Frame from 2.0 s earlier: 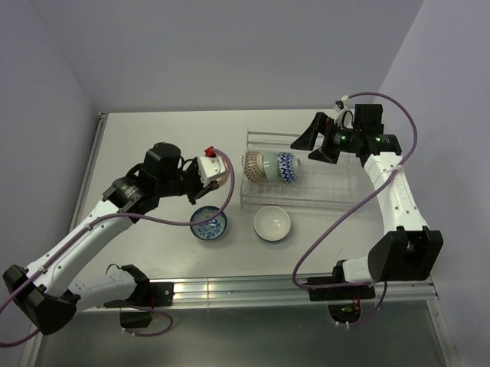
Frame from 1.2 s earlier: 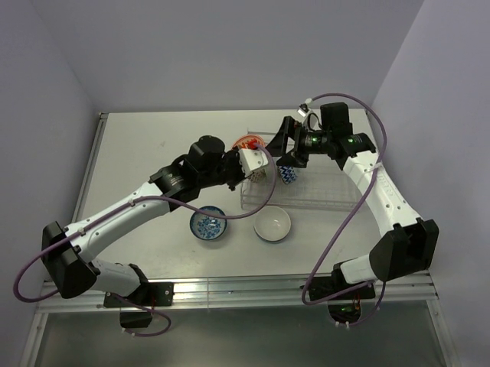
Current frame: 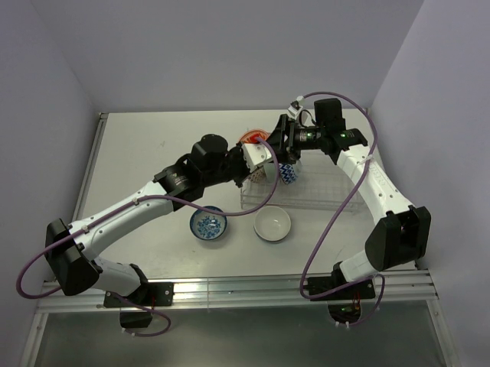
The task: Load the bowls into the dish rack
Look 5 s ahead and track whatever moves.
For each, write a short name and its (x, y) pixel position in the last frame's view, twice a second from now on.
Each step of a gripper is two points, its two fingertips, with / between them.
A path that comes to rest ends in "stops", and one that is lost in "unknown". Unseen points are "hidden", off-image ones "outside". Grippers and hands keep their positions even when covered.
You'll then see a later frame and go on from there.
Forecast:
white bowl with orange floral pattern: (256, 145) (270, 139) (312, 154) (323, 162) (316, 164) (311, 167) (313, 168) (311, 168) (308, 168) (305, 168) (304, 168)
robot's left gripper: (263, 164)/(263, 165) (258, 151)/(269, 175) (234, 141)/(252, 165) (206, 131)/(227, 147) (198, 134)/(219, 149) (196, 137)/(217, 151) (195, 137)/(217, 151) (195, 141)/(216, 155) (195, 142)/(216, 156) (194, 147)/(214, 163) (181, 185)/(196, 200)
robot's right gripper: (256, 152)/(265, 159) (270, 144)/(278, 152) (311, 157)/(325, 163) (319, 165)/(337, 167) (310, 167)/(328, 168) (307, 170)/(325, 169) (309, 170)/(327, 169) (306, 172)/(324, 170) (298, 172)/(322, 171) (296, 170)/(321, 168) (310, 152)/(336, 149)

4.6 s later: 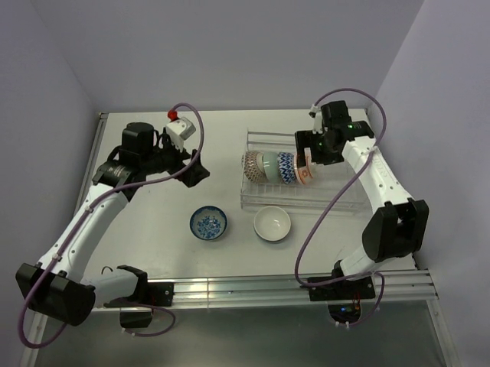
white bowl with blue floral pattern: (208, 223) (208, 223) (208, 223) (206, 223) (206, 213) (219, 187) (238, 174) (240, 163) (240, 157) (252, 154) (280, 146)
robot's left gripper: (190, 156)/(209, 172) (180, 201)/(193, 215) (185, 205)/(197, 219) (194, 213)/(198, 217) (198, 213)/(198, 213) (217, 174)/(218, 174) (233, 166)/(234, 166) (237, 158)/(237, 158) (235, 152)/(235, 152) (232, 152)/(238, 153) (222, 152)/(233, 155)
robot's right gripper: (299, 166)/(324, 163) (310, 151)/(335, 147) (313, 153)/(337, 150) (319, 147)/(342, 147) (314, 143)/(336, 144) (294, 147)/(309, 148) (263, 149)/(275, 150) (245, 159)/(256, 164) (245, 160)/(251, 164) (248, 158)/(254, 162) (282, 148)/(288, 154)

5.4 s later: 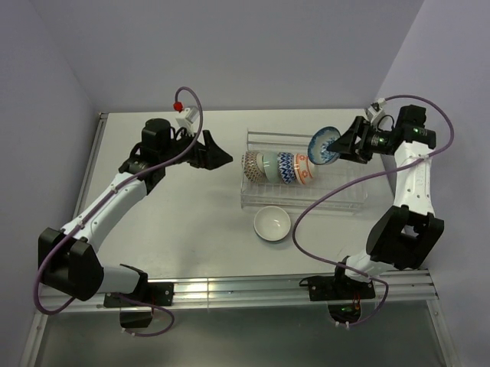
white bowl with blue floral pattern: (325, 146) (337, 159) (335, 166) (330, 167) (327, 167) (325, 167) (324, 167) (319, 168) stops
robot's left gripper: (216, 154)/(232, 158) (209, 151)/(225, 154) (206, 149)/(222, 152) (204, 148)/(220, 151) (204, 148)/(220, 151) (204, 148)/(220, 151) (204, 151)/(220, 154) (202, 159)/(217, 168) (239, 201)/(243, 223) (265, 230)/(259, 250) (262, 238)/(258, 247)
robot's right gripper: (327, 148)/(337, 155) (339, 160)/(353, 166) (333, 166)/(349, 172) (325, 168)/(342, 172) (322, 169)/(339, 171) (321, 169)/(339, 170) (316, 166)/(337, 167) (309, 161)/(332, 163) (315, 146)/(339, 145) (318, 152)/(341, 153) (316, 154)/(338, 156)

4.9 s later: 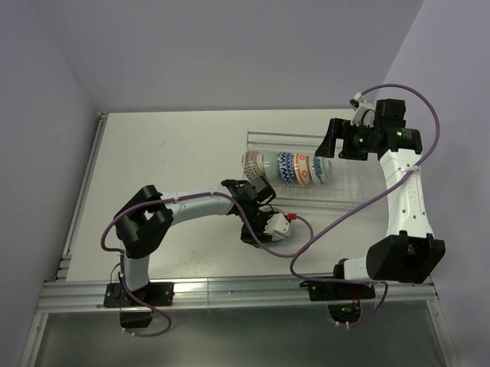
orange bowl with white interior: (271, 224) (268, 226) (268, 218) (276, 192) (281, 143) (286, 134) (286, 135) (286, 135) (295, 135) (327, 138) (352, 156)
robot's left gripper: (264, 235)/(259, 248) (262, 242)/(261, 244) (263, 240)/(263, 242) (278, 211)/(278, 213) (291, 159)/(292, 161) (297, 152)/(298, 154) (298, 152)/(299, 154) (298, 153)/(299, 154) (289, 143)/(300, 163) (263, 142)/(281, 165) (240, 133)/(259, 153)
robot's right gripper: (317, 153)/(339, 155) (315, 155)/(337, 157) (315, 155)/(336, 157) (329, 140)/(348, 148) (328, 129)/(340, 141) (303, 130)/(313, 140) (292, 134)/(300, 144) (292, 136)/(297, 143) (300, 132)/(305, 140) (330, 136)/(342, 143) (351, 153)/(369, 157)

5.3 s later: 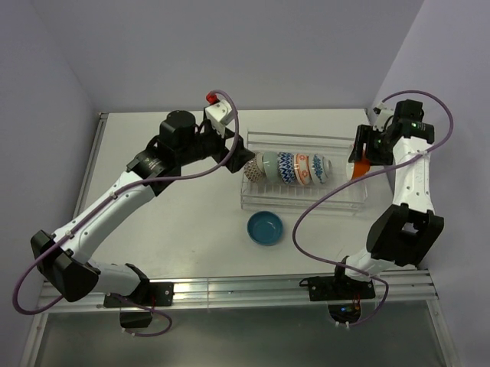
orange bowl with white interior: (358, 164) (349, 167) (344, 169) (342, 171) (340, 171) (338, 171) stops
solid teal-blue bowl: (265, 229) (265, 229) (265, 229) (265, 229) (265, 229) (265, 229) (265, 229) (265, 229) (262, 225) (263, 211) (272, 177)
robot's left gripper: (235, 134)/(254, 153) (222, 131)/(242, 149) (219, 132)/(240, 149) (219, 133)/(239, 150) (219, 134)/(239, 151) (218, 138)/(238, 156) (225, 182)/(233, 206) (255, 225)/(249, 247) (255, 233)/(251, 244) (256, 239)/(255, 239) (284, 191)/(284, 191)
robot's right gripper: (350, 160)/(369, 163) (339, 164)/(357, 165) (334, 167)/(352, 167) (332, 169)/(350, 170) (330, 169)/(351, 169) (326, 167)/(347, 168) (323, 157)/(348, 158) (336, 138)/(363, 140) (342, 139)/(366, 145) (337, 140)/(358, 149) (329, 131)/(344, 140)

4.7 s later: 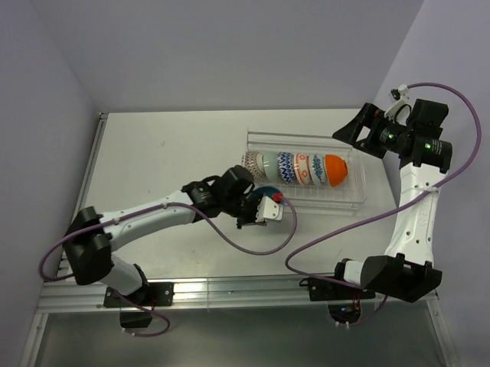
solid teal-blue bowl: (266, 203) (277, 158) (279, 145) (282, 147) (283, 148) (283, 148) (281, 148) (287, 146) (313, 146) (346, 150) (358, 159)
robot's left gripper: (267, 224)/(267, 224) (287, 180)/(287, 180) (290, 166)/(290, 166) (293, 168)/(293, 168) (294, 168)/(294, 168) (295, 168)/(295, 168) (292, 165)/(295, 173) (286, 158)/(295, 180) (266, 143)/(281, 167) (239, 143)/(258, 160) (226, 137)/(246, 153)
robot's right gripper: (335, 134)/(354, 144) (324, 132)/(337, 141) (301, 138)/(310, 146) (293, 145)/(300, 151) (289, 150)/(294, 154) (289, 150)/(294, 154) (289, 150)/(293, 153) (294, 147)/(300, 150) (316, 143)/(326, 146) (343, 152)/(358, 152) (352, 160)/(368, 159)

